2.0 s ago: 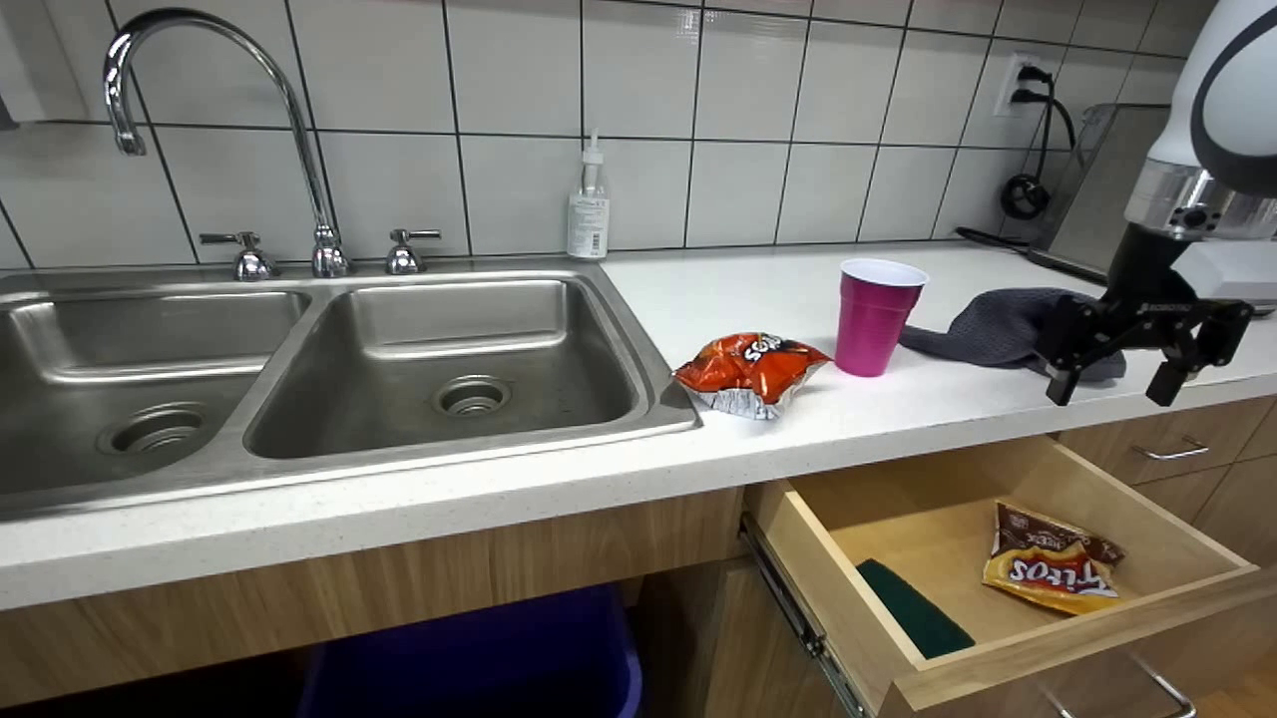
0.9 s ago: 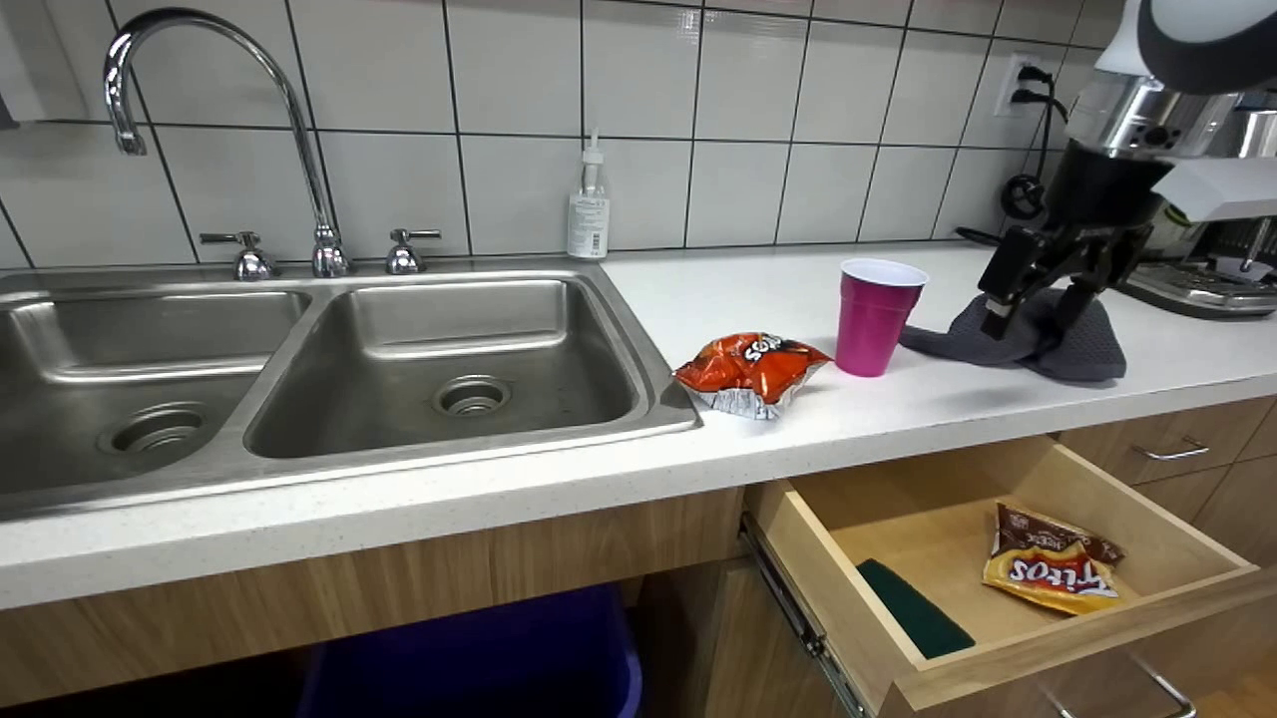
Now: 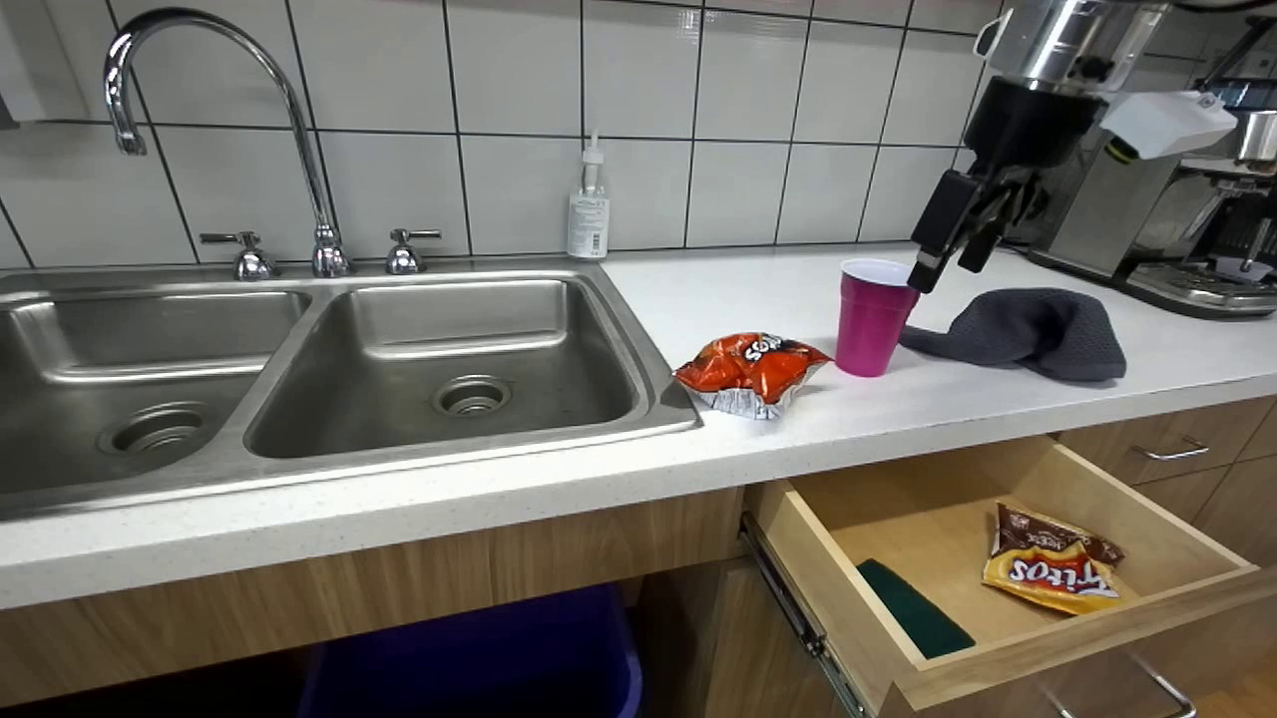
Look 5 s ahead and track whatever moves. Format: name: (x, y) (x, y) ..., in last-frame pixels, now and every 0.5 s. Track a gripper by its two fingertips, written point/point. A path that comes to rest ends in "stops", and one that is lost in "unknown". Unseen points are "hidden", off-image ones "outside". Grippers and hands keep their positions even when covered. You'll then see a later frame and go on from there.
red chip bag: (750, 373) (750, 373) (750, 373) (750, 373) (750, 373) (750, 373) (750, 373) (747, 371) (749, 361) (757, 344) (788, 333)
gripper: (964, 267)/(921, 288) (910, 261)/(878, 286) (861, 277)/(847, 311) (823, 292)/(813, 329) (789, 307)/(778, 344) (757, 318)/(742, 355) (744, 322)/(729, 358) (736, 340)/(727, 357) (734, 339)/(732, 342) (745, 326)/(745, 327) (767, 300)/(766, 301)

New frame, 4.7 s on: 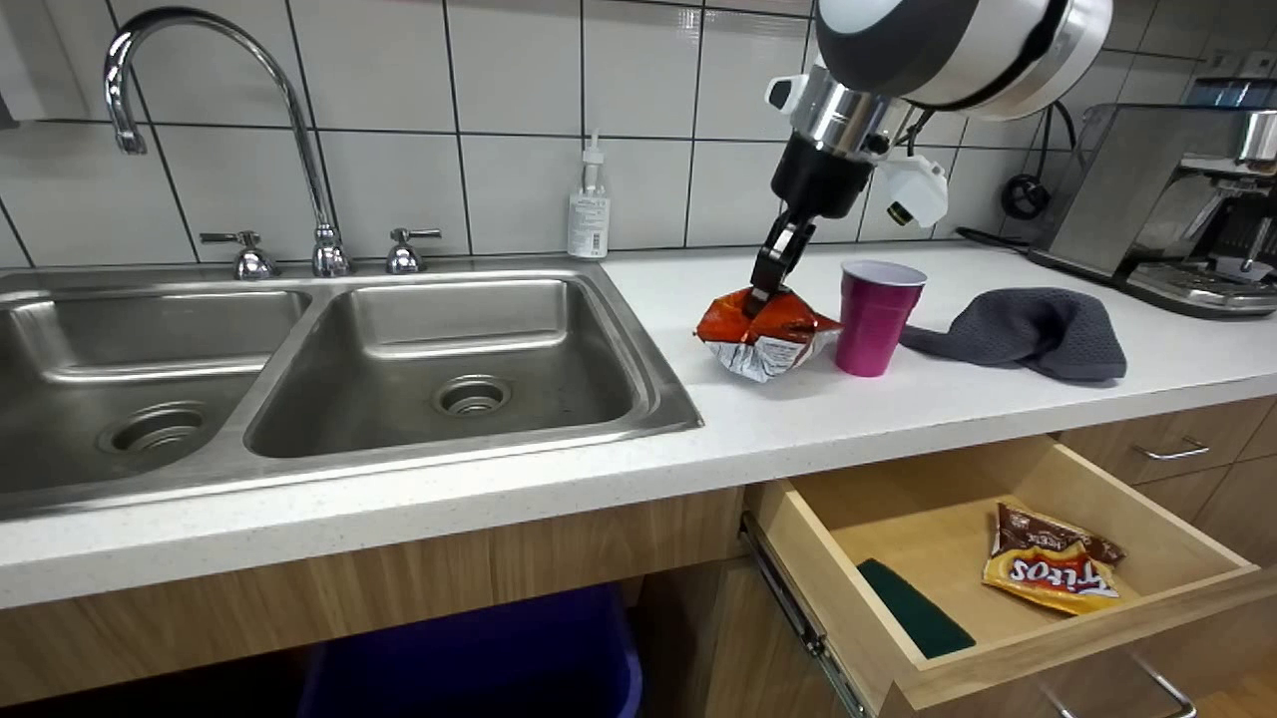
red chip bag: (762, 333) (810, 332) (858, 331) (921, 359) (982, 383) (1039, 408) (1076, 434) (1082, 442) (1062, 459) (1041, 485) (1004, 547)
gripper: (752, 313)/(751, 313) (787, 297)/(787, 297) (839, 310)/(839, 310) (902, 336)/(902, 337) (958, 358)/(958, 359) (1014, 381)/(1014, 381) (1048, 406)/(1048, 407) (1055, 413)/(1055, 414) (1040, 430)/(1040, 430) (1018, 457)/(1018, 457) (1016, 468)/(1008, 483)

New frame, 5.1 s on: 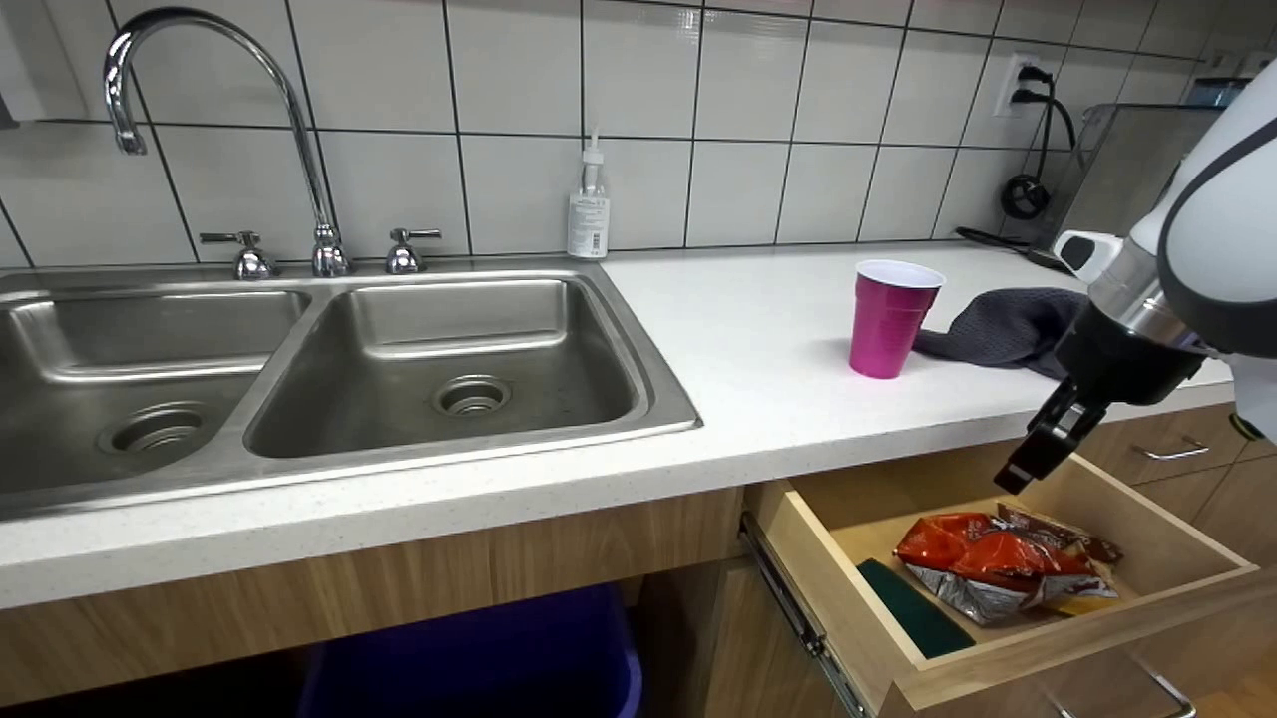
gripper: (1019, 463)/(1006, 486) (1039, 441)/(1008, 486) (1082, 446)/(1042, 486) (1125, 441)/(1087, 481) (1131, 438)/(1093, 478) (1136, 440)/(1097, 479) (1163, 446)/(1123, 484) (1190, 451)/(1153, 489) (1227, 479)/(1189, 515) (1260, 521)/(1221, 560) (1268, 582)/(1229, 626)

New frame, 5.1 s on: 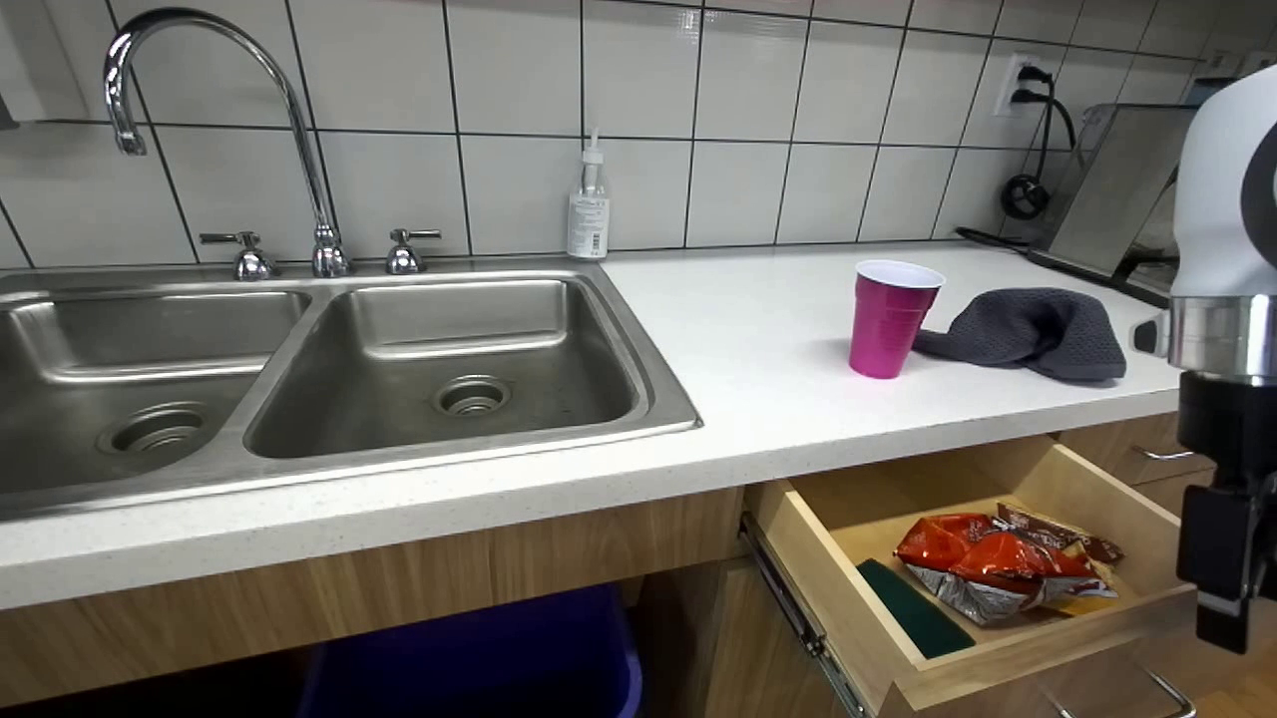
red chip bag: (994, 564) (993, 564) (980, 550) (955, 528) (942, 515) (932, 509) (926, 503) (918, 495) (900, 479) (888, 467) hidden
wooden drawer with metal handle: (998, 578) (997, 578) (984, 568) (961, 552) (948, 541) (940, 535) (934, 529) (926, 523) (912, 509) (898, 495) (886, 483)
yellow and brown Fritos bag: (1051, 558) (1051, 558) (1038, 544) (1011, 524) (996, 511) (986, 505) (978, 499) (970, 491) (958, 483) hidden hidden
green sponge: (914, 612) (913, 611) (902, 596) (881, 572) (868, 556) (860, 549) (854, 543) (846, 533) (832, 515) (822, 503) hidden
gripper: (1264, 599)/(1226, 646) (1236, 654)/(1195, 707) (1192, 648)/(1142, 697) (1140, 610)/(1083, 652) (1112, 589)/(1046, 622) (1104, 573)/(1034, 601) (1102, 561)/(1029, 586) (1097, 553)/(1022, 576) (1074, 527)/(1001, 547) (1044, 501)/(973, 519) (1017, 478)/(948, 495)

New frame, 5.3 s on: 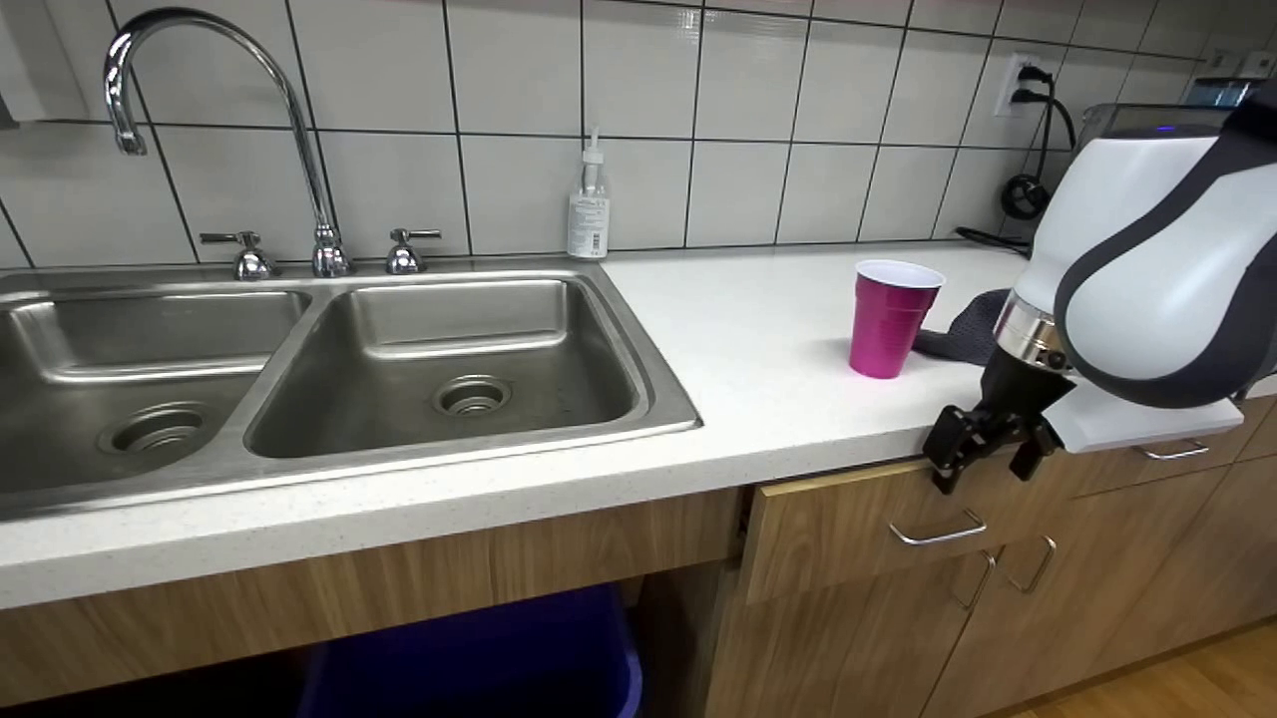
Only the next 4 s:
gripper: (1013, 474)/(944, 490) (1014, 472)/(945, 488) (1032, 479)/(960, 494) (1075, 499)/(999, 515) (1079, 451)/(1002, 465) (1100, 416)/(1020, 430) (1142, 403)/(1059, 417) (1154, 403)/(1071, 417) (1154, 404)/(1071, 418)

